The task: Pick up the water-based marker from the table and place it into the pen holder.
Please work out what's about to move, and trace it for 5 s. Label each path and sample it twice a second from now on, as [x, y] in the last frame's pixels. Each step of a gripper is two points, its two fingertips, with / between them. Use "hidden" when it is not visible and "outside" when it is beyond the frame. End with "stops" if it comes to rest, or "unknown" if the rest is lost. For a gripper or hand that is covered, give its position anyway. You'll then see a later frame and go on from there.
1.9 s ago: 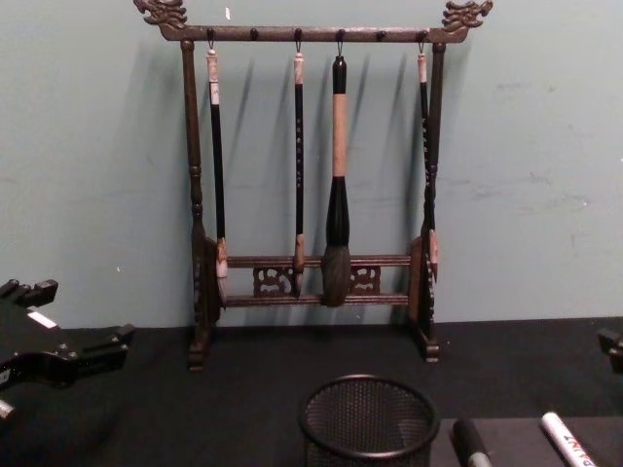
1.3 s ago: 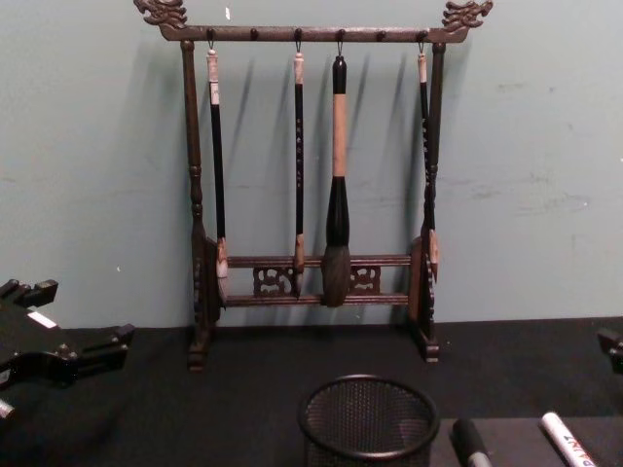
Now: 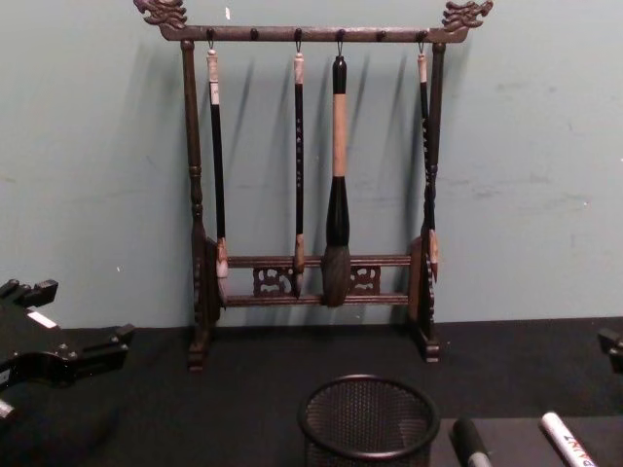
black and silver marker: [481, 465] [481, 465] [481, 465] [481, 465] [481, 465] [481, 465] [481, 465] [481, 465] [483, 464] [488, 463] [493, 461]
robot's right gripper: [609, 339]/outside [606, 347]/outside [592, 364]/outside [558, 410]/outside [546, 436]/[618, 407] [538, 448]/[610, 419] [532, 453]/[604, 426] [529, 457]/[601, 432] [530, 458]/[602, 433] [535, 456]/[593, 436] [554, 449]/[578, 441]

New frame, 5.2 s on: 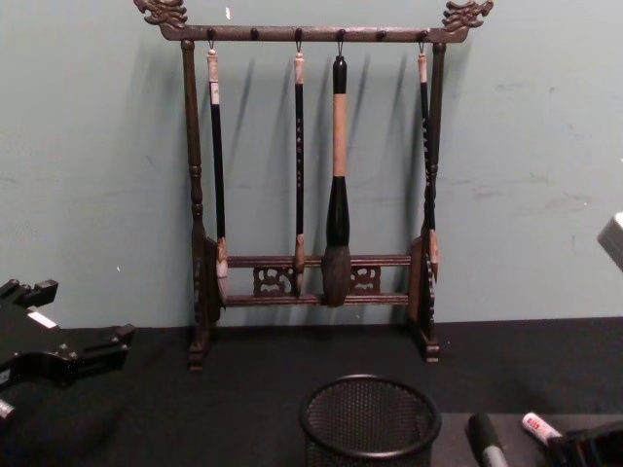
white paint marker: [574, 455] [572, 427] [539, 297] [426, 288] [360, 324] [349, 343] [352, 376] [358, 406] stops
robot's right gripper: [560, 447]/[574, 442] [551, 415]/[564, 410] [508, 263]/[521, 259] [398, 242]/[412, 240] [331, 277]/[344, 274] [316, 301]/[330, 297] [313, 303]/[332, 297] [293, 305]/[346, 291] [314, 205]/[390, 197] [442, 261]/[517, 244] [470, 398]/[543, 373]

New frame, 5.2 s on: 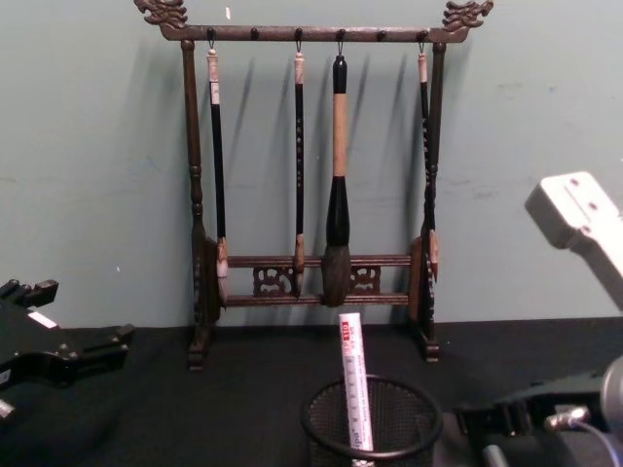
black and silver marker: [495, 460] [495, 460] [495, 460] [495, 460] [495, 460] [495, 461] [495, 450] [500, 391] [505, 331] [464, 287] [415, 312]
robot's right gripper: [464, 418]/[537, 391] [451, 433]/[524, 406] [446, 438]/[520, 413] [445, 447]/[518, 423] [445, 450]/[518, 425] [453, 446]/[507, 427] [472, 440]/[492, 432] [470, 419]/[488, 413] [465, 286]/[482, 283] [428, 215]/[447, 215] [372, 245]/[391, 244]

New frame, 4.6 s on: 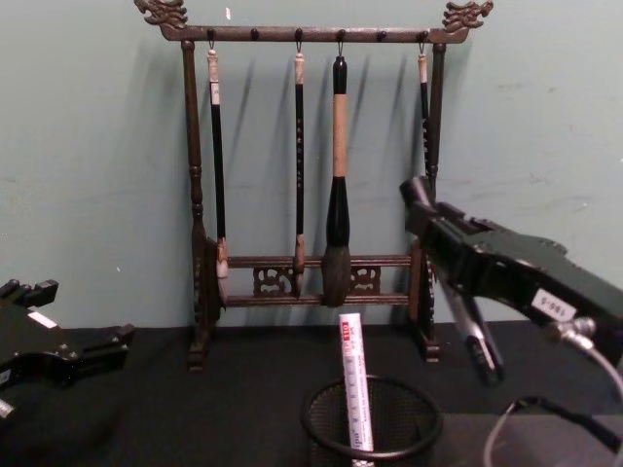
white paint marker: [358, 406] [358, 406] [358, 406] [359, 406] [361, 408] [361, 409] [371, 406] [392, 407] stops
black and silver marker: [452, 281] [406, 319] [391, 332] [379, 339] [368, 348] [361, 354] [352, 405] [365, 417] stops
robot's right gripper: [417, 216]/[435, 216] [365, 254]/[385, 252] [349, 263]/[369, 261] [341, 270]/[361, 268] [329, 280]/[349, 276] [322, 290]/[342, 286] [315, 291]/[347, 285] [293, 294]/[364, 281] [289, 221]/[375, 213] [453, 195]/[531, 193] [544, 308]/outside

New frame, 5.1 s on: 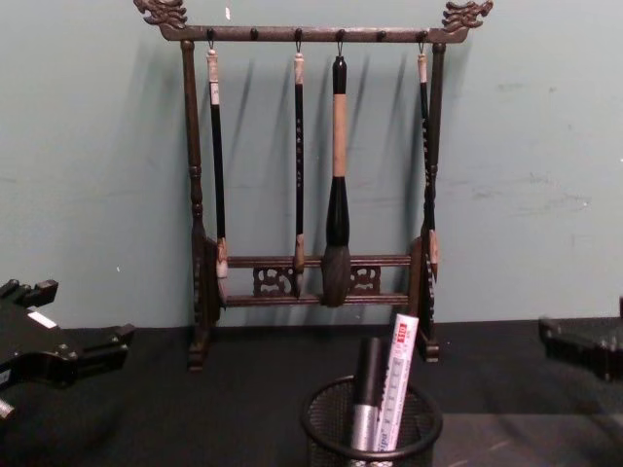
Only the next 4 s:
robot's right gripper: [547, 333]/outside [552, 384]/outside [552, 380]/outside stops

